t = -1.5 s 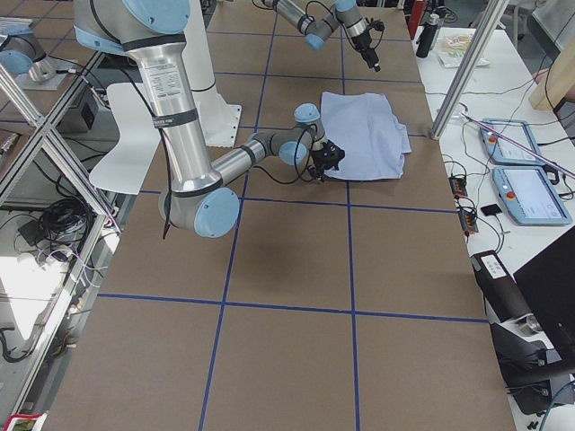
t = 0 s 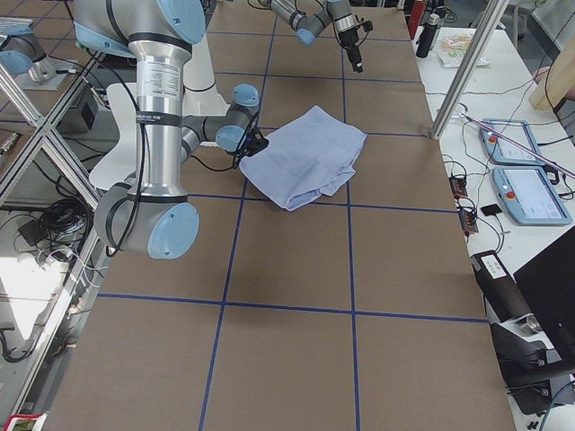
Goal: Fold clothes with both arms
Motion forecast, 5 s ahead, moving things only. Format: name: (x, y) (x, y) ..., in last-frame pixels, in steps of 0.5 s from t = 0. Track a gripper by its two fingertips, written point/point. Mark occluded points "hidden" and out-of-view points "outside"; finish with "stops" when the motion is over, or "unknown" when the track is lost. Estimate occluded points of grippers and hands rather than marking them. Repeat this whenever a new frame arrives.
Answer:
light blue shirt: (304, 157) (296, 158) (289, 159) (287, 159) (287, 159) (287, 159) (287, 159) (288, 158) (293, 154) (299, 149) (312, 143)
robot's left gripper: (356, 71)/(360, 73) (337, 77)/(341, 77) (316, 87)/(321, 89) (311, 96)/(316, 100) (310, 100)/(314, 104) (310, 104)/(314, 108) (310, 108)/(312, 112) (310, 110)/(312, 112) (318, 107)/(318, 107) (346, 99)/(346, 99) (385, 97)/(385, 97)
robot's right gripper: (237, 156)/(237, 156) (224, 149)/(214, 153) (285, 150)/(266, 160) (327, 152)/(310, 167) (332, 158)/(315, 173) (334, 161)/(317, 176) (336, 162)/(319, 177) stops

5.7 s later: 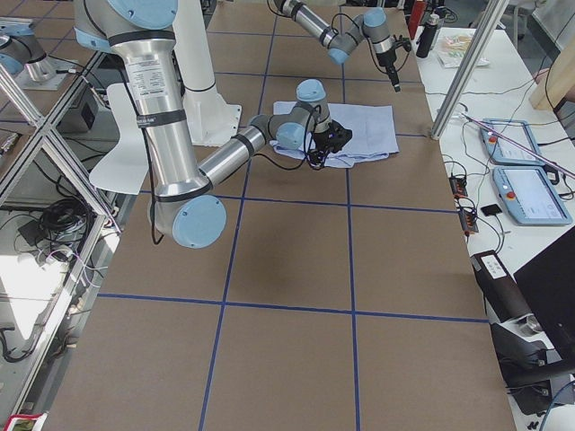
robot's left gripper: (396, 87)/(398, 91) (369, 61)/(371, 66) (360, 55)/(361, 59) (360, 54)/(361, 58) (360, 53)/(361, 58) (360, 53)/(362, 57) (360, 53)/(362, 57) (360, 52)/(362, 56) (355, 52)/(356, 55) (316, 69)/(319, 71) (279, 91)/(286, 93)
robot's right gripper: (339, 151)/(323, 167) (321, 138)/(305, 153) (306, 134)/(289, 146) (294, 136)/(277, 148) (292, 141)/(276, 151) (291, 141)/(277, 150) (290, 141)/(278, 149) (282, 146)/(282, 146) (280, 141)/(279, 141) (272, 134)/(271, 135) (268, 134)/(268, 134)

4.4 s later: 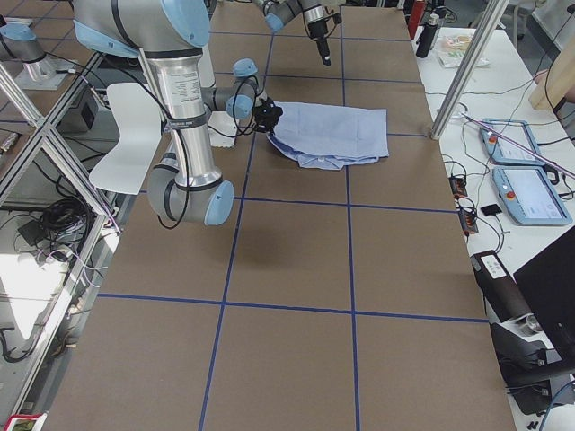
light blue shirt: (329, 135) (327, 135) (325, 135) (324, 136) (323, 136) (320, 135) (317, 134) (322, 134) (329, 134) (338, 137) (347, 139)
robot's left gripper: (324, 65)/(326, 67) (283, 89)/(289, 91) (271, 97)/(278, 100) (270, 101)/(275, 104) (268, 103)/(272, 105) (267, 105)/(268, 105) (263, 95)/(263, 95) (284, 73)/(284, 73) (324, 75)/(324, 75) (342, 84)/(342, 84) (354, 93)/(354, 93)
robot's right gripper: (273, 135)/(273, 135) (269, 134)/(268, 134) (267, 134)/(266, 134) (267, 134)/(266, 134) (266, 134)/(266, 134) (266, 134)/(266, 134) (264, 132)/(264, 132) (288, 121)/(287, 121) (329, 118)/(329, 119) (356, 131)/(356, 131) (368, 143)/(368, 143)

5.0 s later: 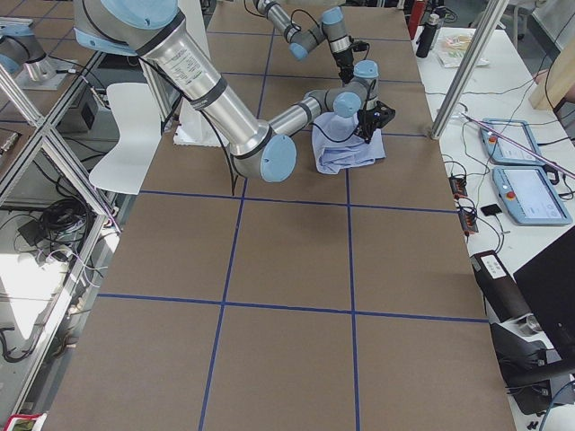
light blue shirt: (347, 139) (348, 139) (350, 140) (351, 140) (351, 140) (351, 140) (351, 140) (352, 140) (354, 142) (361, 145) (371, 151)
robot's left gripper: (354, 92)/(354, 92) (364, 98)/(369, 99) (374, 90)/(380, 91) (368, 79)/(373, 78) (360, 65)/(364, 64) (360, 64)/(363, 63) (360, 64)/(364, 63) (360, 64)/(364, 63) (360, 64)/(364, 63) (359, 65)/(363, 65) (359, 69)/(363, 69)
robot's right gripper: (368, 142)/(367, 142) (378, 146)/(377, 148) (395, 134)/(384, 146) (382, 127)/(370, 139) (375, 141)/(374, 142) (371, 138)/(367, 142) (369, 133)/(355, 145) (369, 145)/(361, 151) (373, 152)/(372, 153) (390, 156)/(390, 157) (401, 169)/(400, 169)

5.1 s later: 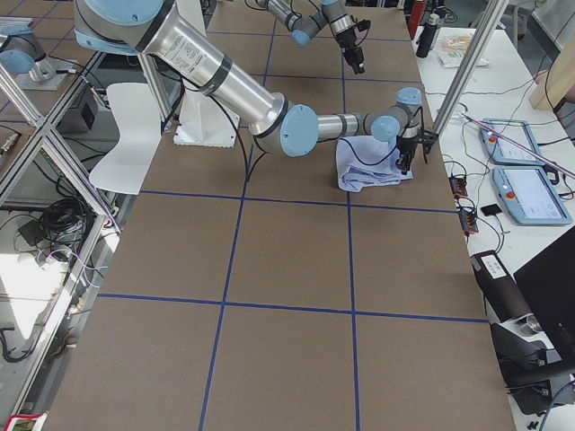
robot's left gripper: (358, 72)/(363, 72) (352, 86)/(357, 86) (346, 87)/(349, 87) (346, 62)/(345, 65) (350, 22)/(344, 28) outside/(340, 3) outside outside outside outside outside
robot's right gripper: (405, 172)/(404, 173) (420, 181)/(416, 186) (418, 193)/(415, 200) (409, 216)/(405, 230) (387, 249)/(386, 277) (336, 278)/(337, 310) (322, 283)/(324, 314) (323, 271)/(324, 301) (326, 255)/(327, 285) (322, 264)/(323, 294) (318, 265)/(318, 295)

